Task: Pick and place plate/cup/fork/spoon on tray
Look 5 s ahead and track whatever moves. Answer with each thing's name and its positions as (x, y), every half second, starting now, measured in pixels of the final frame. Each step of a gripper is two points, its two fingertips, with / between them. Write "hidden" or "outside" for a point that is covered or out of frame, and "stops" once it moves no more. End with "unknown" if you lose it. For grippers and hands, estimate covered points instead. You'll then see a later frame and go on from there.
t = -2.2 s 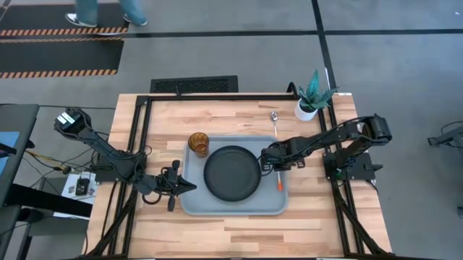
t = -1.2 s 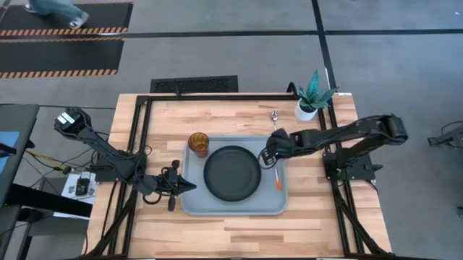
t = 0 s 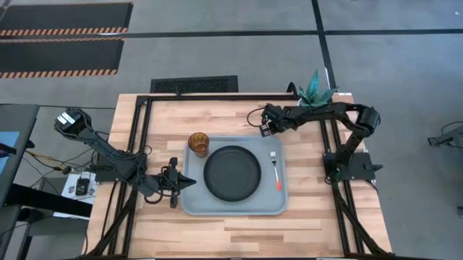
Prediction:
spoon with orange handle: (276, 128) (277, 122) (278, 122) (275, 144) (269, 160) stops
robot's right gripper: (272, 128)/(276, 127) (274, 127)/(275, 126) (273, 122)/(273, 122) (271, 146)/(271, 146) (269, 159)/(269, 159) (266, 159)/(266, 159) (265, 162)/(266, 162) (265, 162)/(268, 161) (270, 159)/(274, 159) (275, 168)/(278, 168) (273, 166)/(276, 166)

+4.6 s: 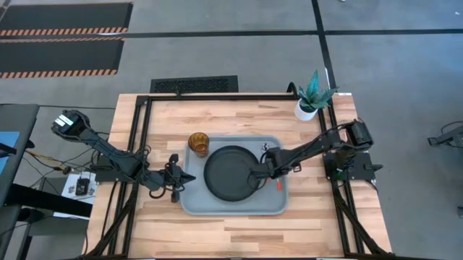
fork with orange handle: (276, 171) (274, 166) (274, 164) stops
robot's left gripper: (196, 178)/(196, 178) (196, 178)/(196, 178) (196, 178)/(196, 178) (196, 178)/(196, 178) (195, 178)/(195, 178) (195, 178)/(195, 178) (195, 178)/(195, 178) (195, 178)/(195, 178) (195, 180)/(195, 180) (194, 178)/(194, 178) (188, 164)/(188, 164)
robot's right gripper: (275, 169)/(278, 168) (273, 166)/(275, 165) (273, 164)/(275, 163) (273, 160)/(276, 160) (274, 159)/(277, 159) (273, 159)/(275, 159) (272, 159)/(275, 158) (274, 158)/(275, 158) (265, 158)/(265, 158) (264, 153)/(264, 152) (263, 145)/(263, 145)

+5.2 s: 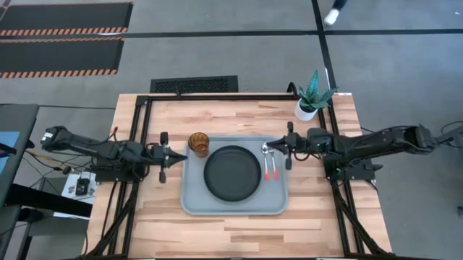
robot's left gripper: (187, 158)/(187, 158) (187, 148)/(187, 148) (184, 143)/(184, 143) stops
robot's right gripper: (266, 143)/(266, 143) (277, 136)/(277, 136) (282, 130)/(282, 130) (289, 133)/(289, 133) (291, 135)/(291, 135) (291, 134)/(291, 133) (292, 130)/(292, 129) stops

